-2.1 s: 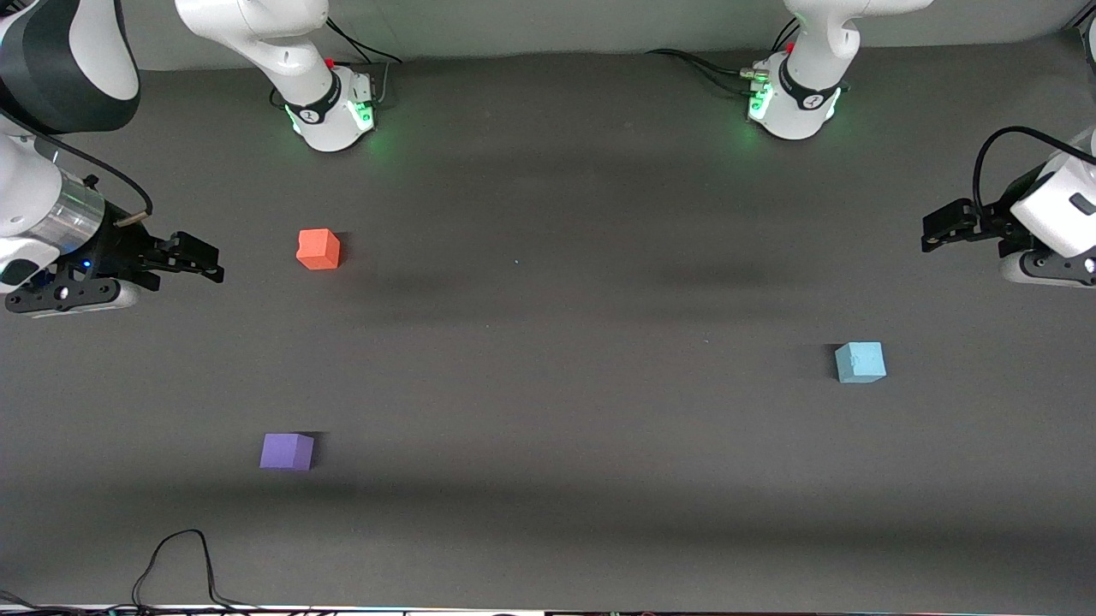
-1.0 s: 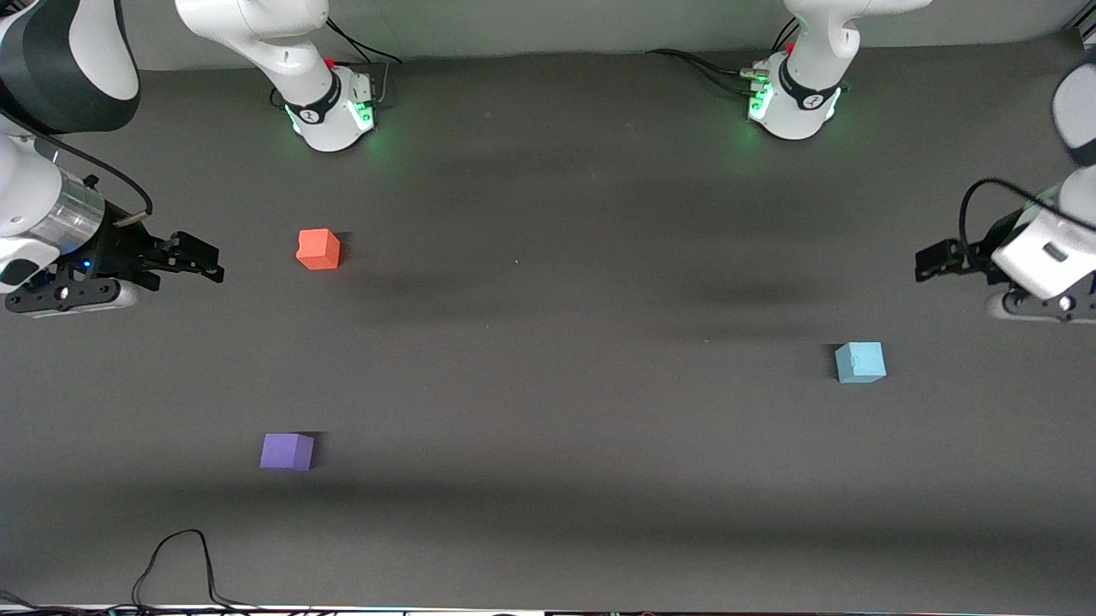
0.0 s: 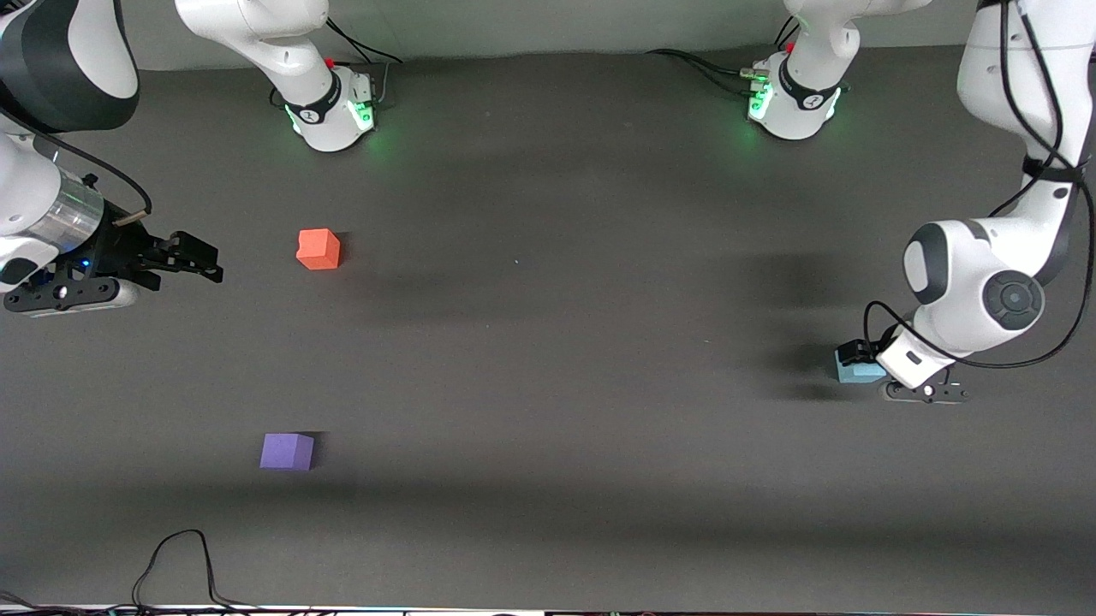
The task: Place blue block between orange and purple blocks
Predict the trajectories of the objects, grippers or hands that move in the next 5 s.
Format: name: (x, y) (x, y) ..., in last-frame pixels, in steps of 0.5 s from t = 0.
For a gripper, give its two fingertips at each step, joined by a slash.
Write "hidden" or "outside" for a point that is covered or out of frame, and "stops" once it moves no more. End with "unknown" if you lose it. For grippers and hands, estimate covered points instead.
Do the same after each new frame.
light blue block: (860, 361) (868, 361) (876, 361) hidden hidden hidden (512, 279) stops
robot's left gripper: (846, 361)/(895, 363) (838, 363)/(875, 364) (854, 364)/(882, 365) (879, 329)/(914, 327) (663, 296)/(697, 290) (515, 253)/(545, 251) (497, 273)/(521, 272) (499, 283)/(525, 281) (495, 291)/(542, 285) (677, 346)/(732, 336) (854, 300)/(914, 299)
robot's right gripper: (161, 284)/(218, 277) (157, 283)/(216, 275) (159, 278)/(217, 271) (164, 279)/(214, 273) (155, 277)/(214, 269) (155, 277)/(214, 269) (154, 277)/(213, 270) (153, 278)/(213, 271) (154, 278)/(213, 271) (184, 269)/(243, 259) (371, 201)/(433, 196)

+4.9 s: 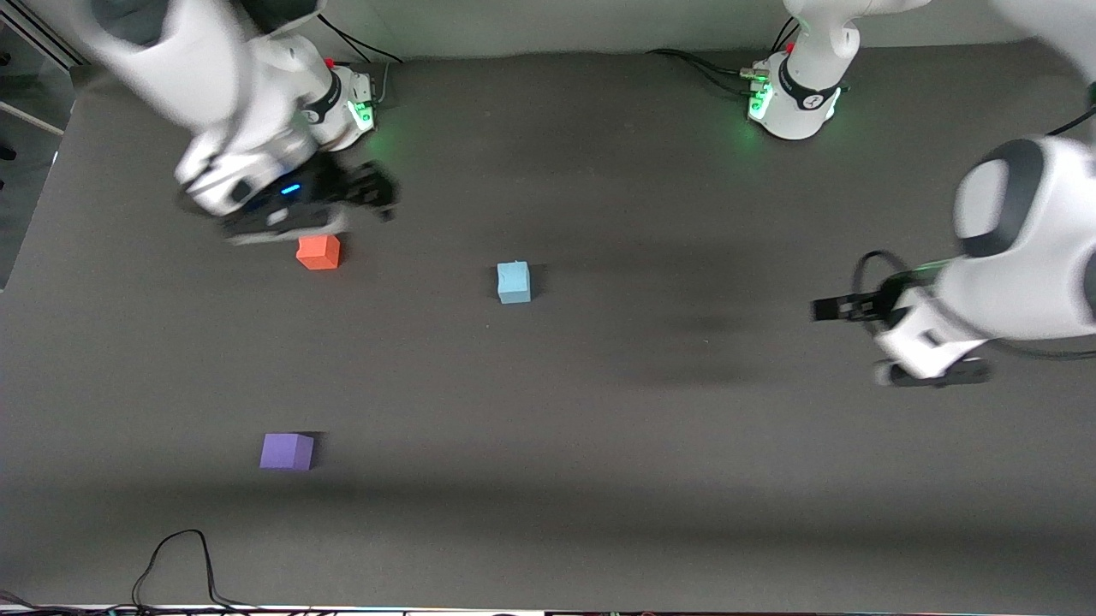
light blue block: (514, 282) (514, 282) (514, 282) (514, 282) (514, 282) (514, 282) (514, 282) (502, 276) (442, 256) (366, 264) (286, 286)
robot's left gripper: (822, 310)/(881, 308) (924, 263)/(990, 264) (934, 237)/(1005, 238) (927, 250)/(999, 252) stops
robot's right gripper: (329, 219)/(390, 214) (472, 178)/(532, 176) (478, 231)/(531, 229) (479, 268)/(524, 266) (484, 280)/(528, 278) (487, 283)/(529, 283) (500, 284)/(525, 285) (495, 283)/(522, 284) (419, 245)/(455, 244) (343, 260)/(381, 259) (261, 286)/(300, 283)

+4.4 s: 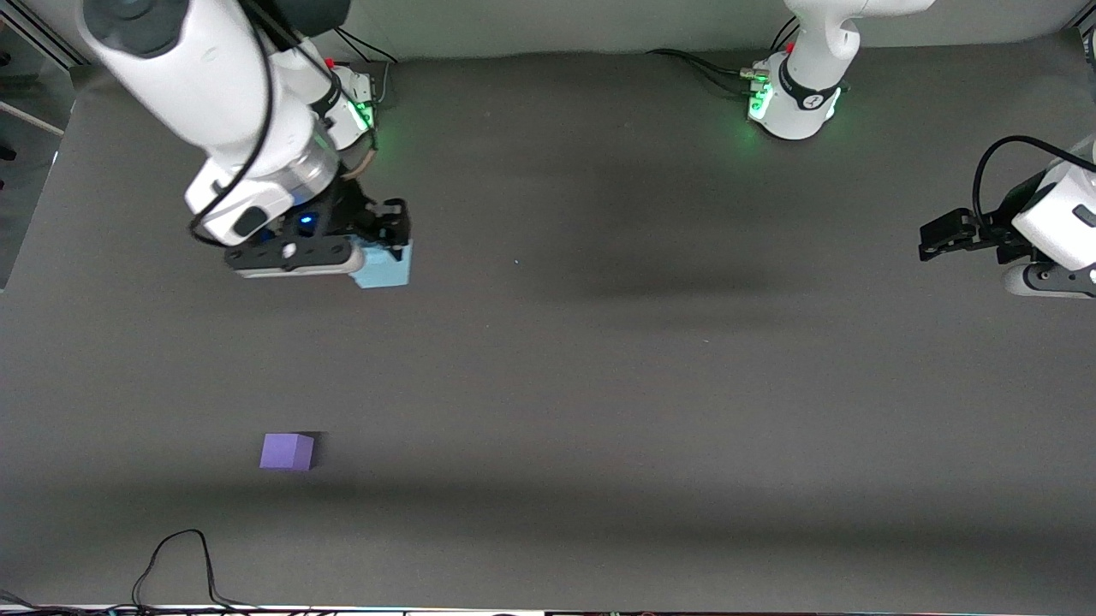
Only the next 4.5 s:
light blue block: (382, 260) (302, 282) (222, 304) (168, 334) (240, 343) (298, 353) stops
robot's right gripper: (360, 256)/(398, 254) (277, 281)/(315, 278) (179, 309)/(216, 306) (154, 338)/(188, 335) (238, 345)/(264, 344) (284, 355)/(308, 354) (284, 354)/(319, 353) (239, 350)/(284, 346) (131, 279)/(188, 266) unknown

